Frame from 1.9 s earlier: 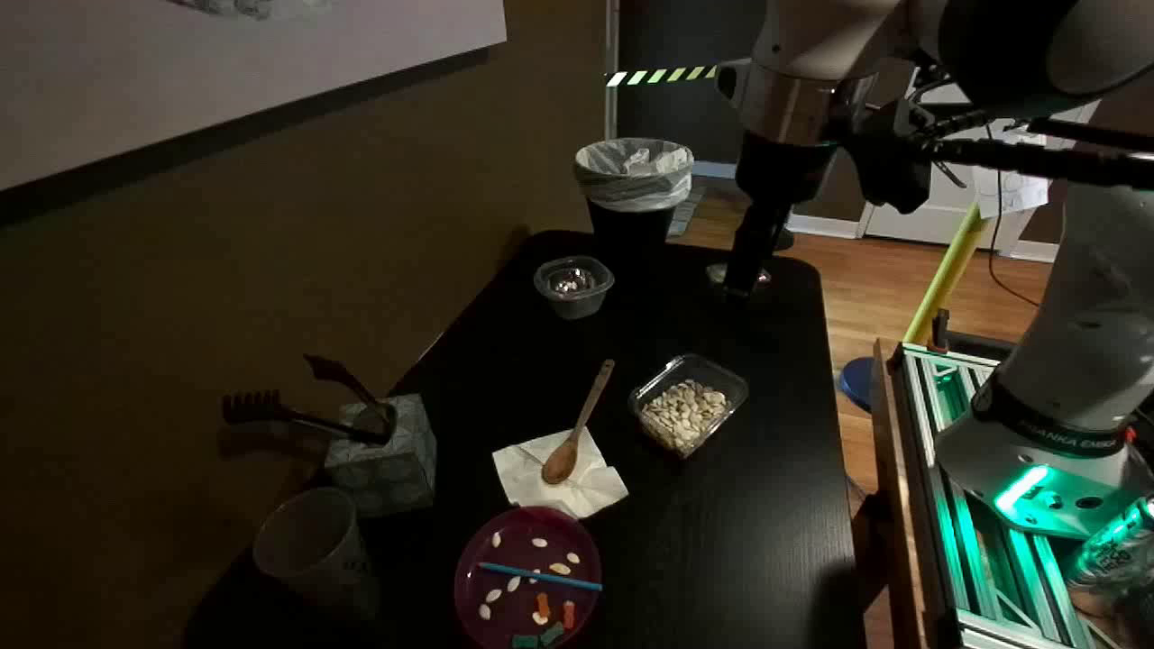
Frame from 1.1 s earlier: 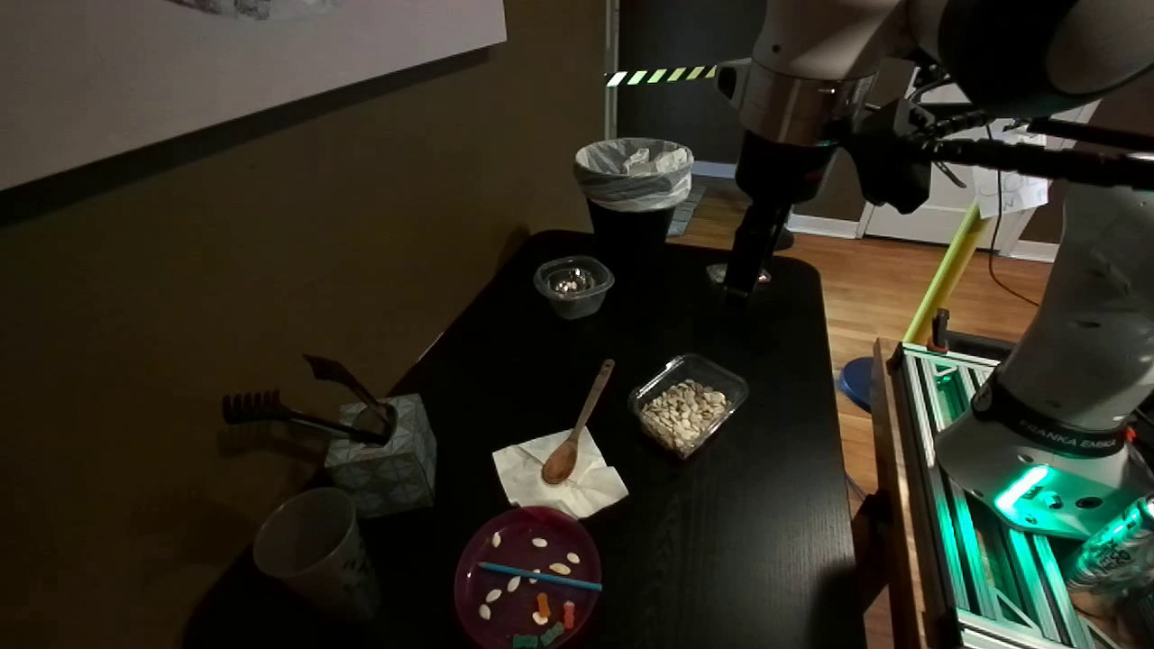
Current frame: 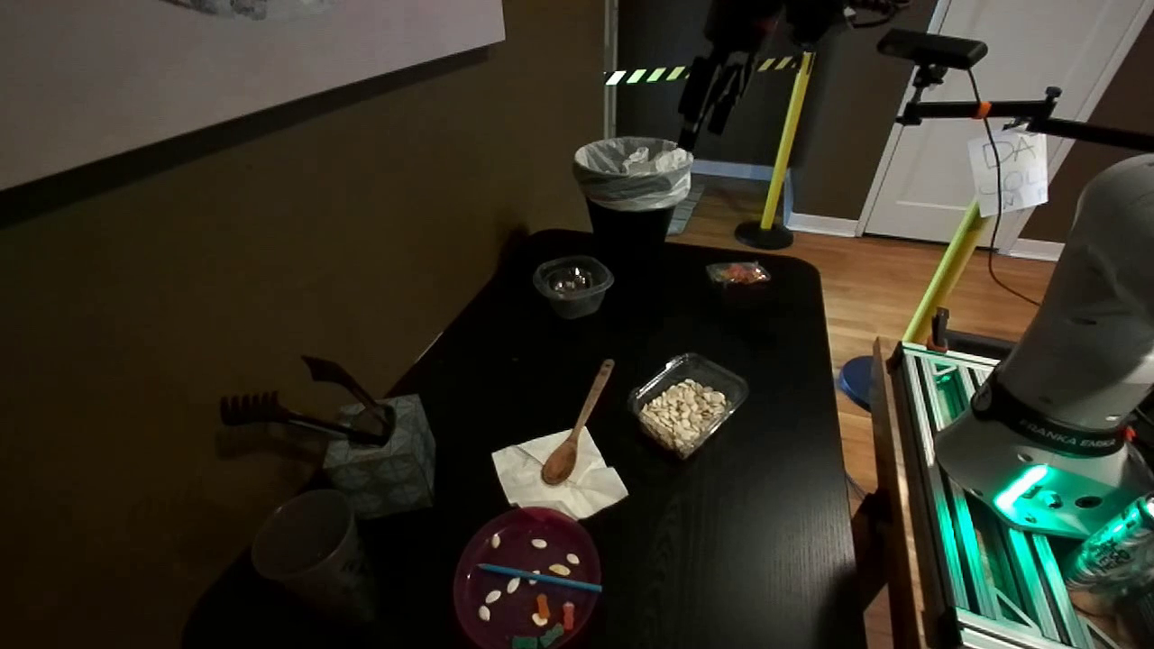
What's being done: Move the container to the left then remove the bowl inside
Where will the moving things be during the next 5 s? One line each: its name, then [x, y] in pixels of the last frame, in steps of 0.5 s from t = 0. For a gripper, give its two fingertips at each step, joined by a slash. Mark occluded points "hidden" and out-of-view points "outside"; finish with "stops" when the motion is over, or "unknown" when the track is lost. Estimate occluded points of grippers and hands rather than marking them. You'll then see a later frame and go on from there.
gripper: [715, 133]/[688, 150] [715, 137]/[688, 155] [713, 137]/[686, 155] [654, 140]/[623, 159] [598, 174]/[567, 188] [603, 212]/[573, 228] [600, 227]/[571, 244] [582, 273]/[558, 293] [582, 278]/[561, 301] [588, 288]/[577, 304] [581, 300]/[580, 302]

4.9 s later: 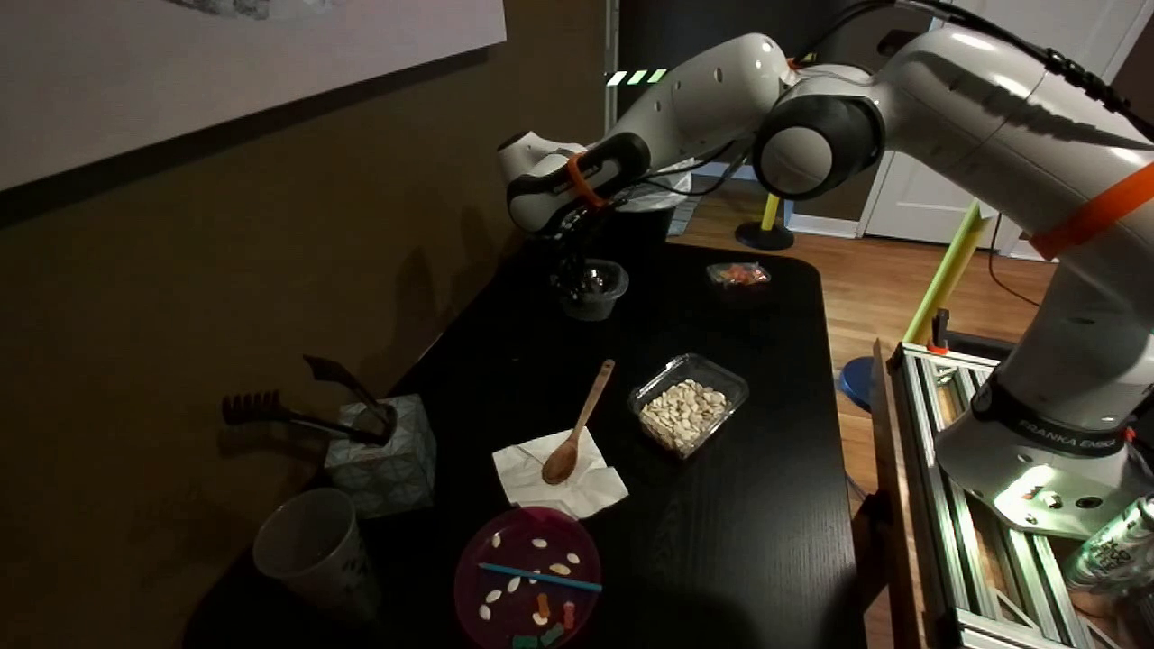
clear plastic container: [590, 290] [576, 313] [562, 325] [547, 338] [537, 347] [526, 356] stops
small metal bowl: [584, 285] [571, 309] [558, 322] [546, 334] [537, 343] [528, 352] stops
gripper: [584, 298]/[581, 303] [562, 316]/[561, 317] [555, 322]/[554, 323] [530, 353]/[529, 355] [512, 373]/[509, 383] [497, 343]/[482, 374] [489, 309]/[463, 333] [494, 309]/[469, 331] [495, 303]/[469, 325] [523, 321]/[494, 342] [528, 329]/[499, 350]

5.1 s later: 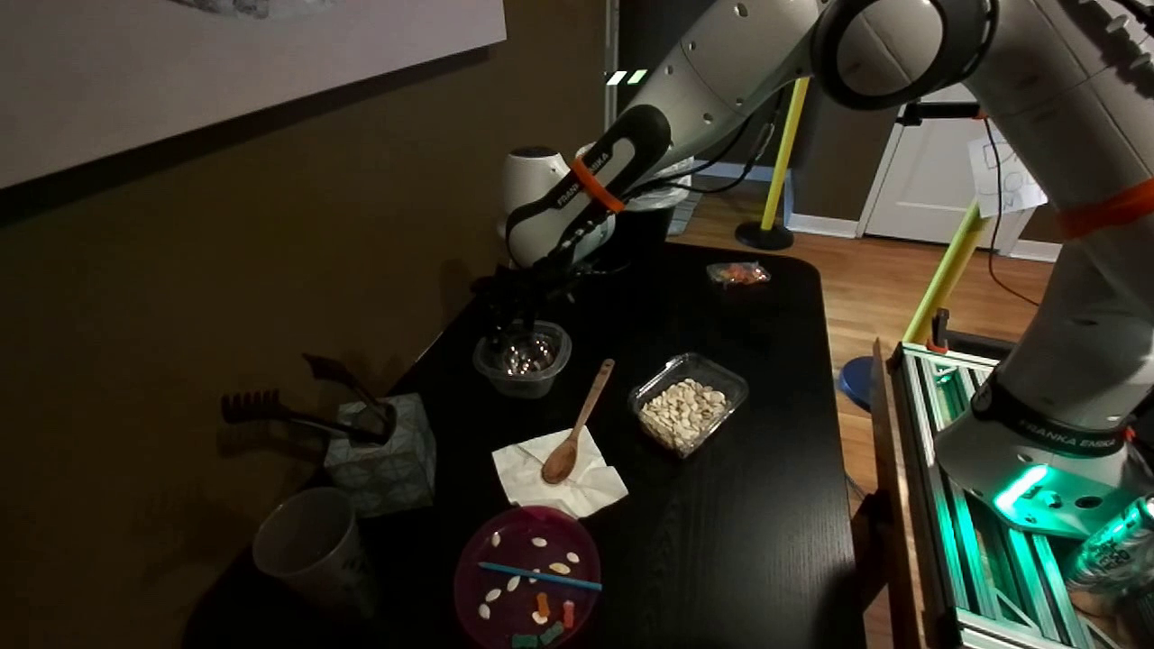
small metal bowl: [525, 355] [525, 355] [528, 352] [531, 348] [534, 344] [523, 339] [522, 330] [524, 305] [539, 273] [566, 260] [585, 266]
gripper: [528, 329]/[499, 350] [536, 338]/[500, 356] [536, 348]/[497, 365] [532, 357]/[502, 369] [512, 358]/[505, 361] [497, 350]/[496, 351] [492, 344]/[491, 345] [492, 315]/[491, 316] [513, 278]/[512, 279] [542, 265]/[541, 266] [561, 273]/[560, 273]

